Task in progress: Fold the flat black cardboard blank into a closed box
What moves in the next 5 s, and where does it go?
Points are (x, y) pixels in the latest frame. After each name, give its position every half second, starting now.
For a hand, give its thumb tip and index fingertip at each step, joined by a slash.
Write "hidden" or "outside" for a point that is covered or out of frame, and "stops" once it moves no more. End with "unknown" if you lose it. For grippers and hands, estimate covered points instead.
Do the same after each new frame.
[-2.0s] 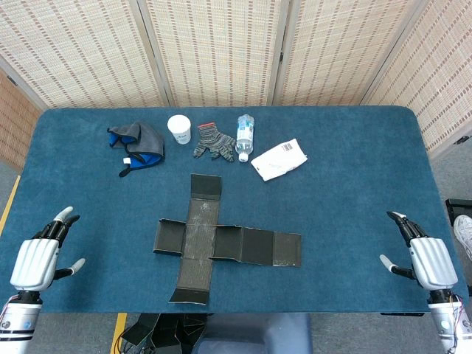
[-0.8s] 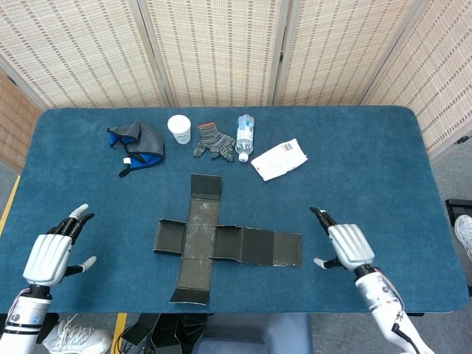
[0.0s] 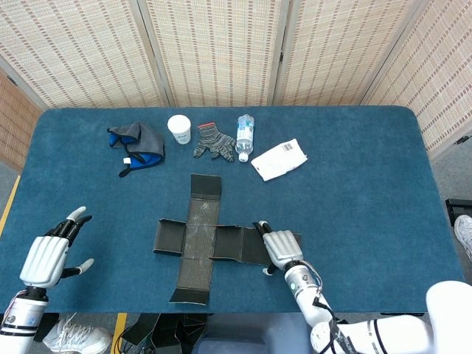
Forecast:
black cardboard box blank: (215, 240) (215, 240) (215, 240) (214, 241) (209, 239) (211, 232) (214, 230) stops
left robot hand: (93, 260)/(85, 208) (93, 260)/(86, 208) (93, 260)/(86, 208) (92, 260)/(84, 209) (93, 255)/(87, 204) (105, 240)/(107, 193) (128, 235)/(140, 189) (148, 236)/(165, 192) (163, 241)/(177, 192) (171, 241)/(181, 191) (175, 239)/(180, 189)
right robot hand: (264, 271)/(260, 222) (262, 271)/(259, 223) (259, 270)/(258, 224) (256, 268)/(255, 224) (251, 262)/(248, 219) (253, 251)/(248, 209) (256, 249)/(253, 206) (257, 249)/(254, 206) (253, 249)/(247, 206) (249, 247)/(242, 205) (251, 245)/(241, 203)

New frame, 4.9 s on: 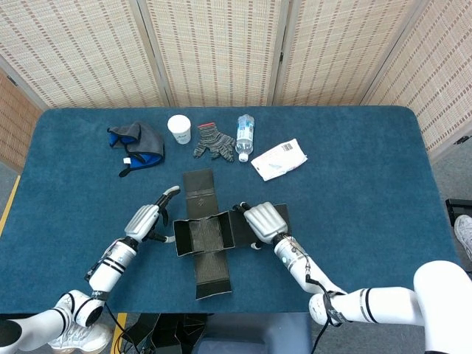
black cardboard box blank: (218, 232) (216, 234) (214, 234) (210, 231) (206, 227) (204, 226) (205, 226) (200, 227) (191, 222) (177, 205) (175, 197)
left robot hand: (175, 238)/(179, 187) (180, 248)/(184, 198) (186, 256)/(190, 206) (187, 257)/(191, 208) (189, 259)/(192, 210) (190, 259)/(192, 212) (190, 259)/(191, 217) (184, 257)/(185, 218) (173, 250)/(172, 213) (158, 233)/(155, 199) (158, 225)/(153, 193)
right robot hand: (251, 246)/(243, 204) (248, 240)/(228, 202) (238, 235)/(216, 203) (229, 233)/(208, 201) (217, 231)/(198, 201) (214, 228)/(194, 198) (217, 226)/(197, 196) (231, 225)/(204, 185) (247, 225)/(223, 175) (261, 230)/(250, 176) (252, 231)/(244, 179)

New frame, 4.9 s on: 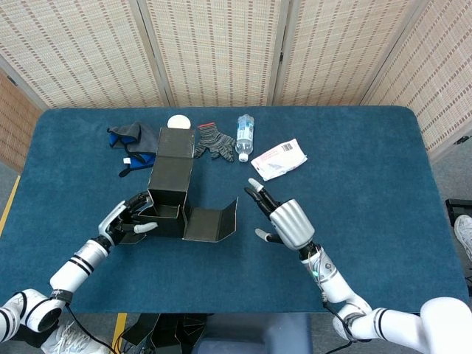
black cardboard box blank: (173, 198) (179, 196) (186, 199) (190, 203) (193, 206) (192, 210) (193, 216) stops
left robot hand: (156, 225)/(151, 193) (164, 224)/(159, 193) (170, 230)/(165, 197) (174, 236)/(171, 201) (179, 243)/(176, 206) (185, 251)/(179, 211) (187, 254)/(183, 212) stops
right robot hand: (256, 231)/(249, 179) (242, 233)/(230, 179) (228, 232)/(213, 178) (217, 232)/(199, 182) (209, 233)/(187, 191) (210, 236)/(187, 200) (216, 239)/(195, 208) (217, 242)/(194, 213) (213, 246)/(193, 219) (212, 248)/(195, 225) (212, 247)/(196, 225)

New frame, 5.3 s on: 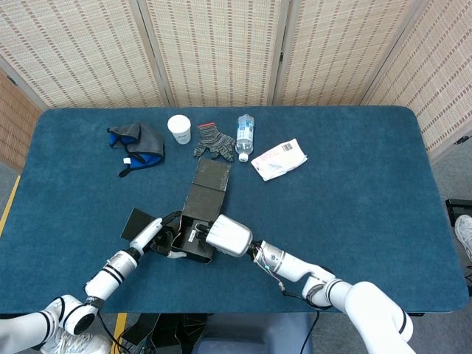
black cardboard box blank: (194, 218) (195, 217) (194, 217) (196, 216) (200, 216) (200, 217) (200, 218) (202, 219) (207, 217) (219, 214) (201, 218)
right robot hand: (211, 246)/(197, 226) (210, 246)/(195, 226) (209, 246)/(195, 229) (208, 247)/(193, 232) (209, 248)/(193, 234) (211, 248)/(195, 234) (211, 249)/(195, 235) (212, 251)/(197, 237) (214, 250)/(199, 236) (215, 249)/(200, 235) (221, 244)/(204, 230)

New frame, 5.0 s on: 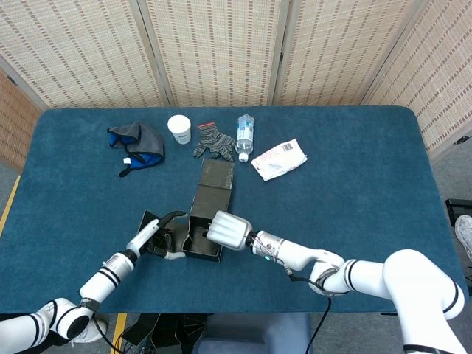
black cardboard box blank: (201, 218) (201, 217) (201, 217) (201, 217) (201, 217) (201, 215) (210, 200) (220, 190) (217, 192) (211, 197) (208, 199)
left robot hand: (185, 254)/(187, 215) (178, 253)/(179, 210) (174, 251)/(175, 206) (172, 249)/(172, 202) (167, 246)/(166, 199) (161, 242)/(159, 195) (143, 226)/(133, 178) (135, 221)/(117, 171) (155, 220)/(133, 165) (169, 223)/(149, 161) (167, 221)/(146, 155)
right robot hand: (220, 244)/(204, 232) (234, 241)/(210, 212) (244, 258)/(234, 215) (240, 271)/(240, 224) (225, 264)/(229, 220) (215, 261)/(225, 219) (221, 247)/(235, 210) (234, 232)/(250, 199) (233, 231)/(249, 200) (228, 235)/(242, 205) (224, 241)/(238, 209)

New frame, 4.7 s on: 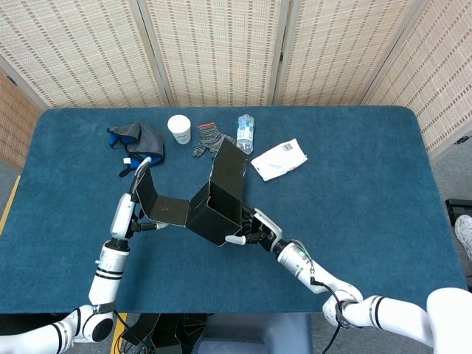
black cardboard box blank: (209, 198) (208, 199) (210, 200) (212, 208) (212, 211) (212, 211) (208, 215) (206, 218) (208, 219) (210, 219) (215, 222)
left robot hand: (169, 223)/(150, 159) (166, 218)/(143, 151) (157, 220)/(138, 159) (169, 222)/(153, 162) (184, 230)/(182, 175) (190, 235)/(202, 195) (191, 245)/(213, 209) (189, 255)/(215, 222) (192, 261)/(215, 234) (196, 266)/(214, 244) (198, 267)/(214, 249)
right robot hand: (226, 238)/(240, 207) (223, 243)/(237, 210) (227, 244)/(241, 210) (225, 252)/(236, 216) (224, 255)/(232, 218) (225, 256)/(231, 217) (224, 257)/(227, 217) (223, 259)/(225, 219) (226, 262)/(227, 222) (230, 266)/(230, 225) (234, 270)/(234, 229)

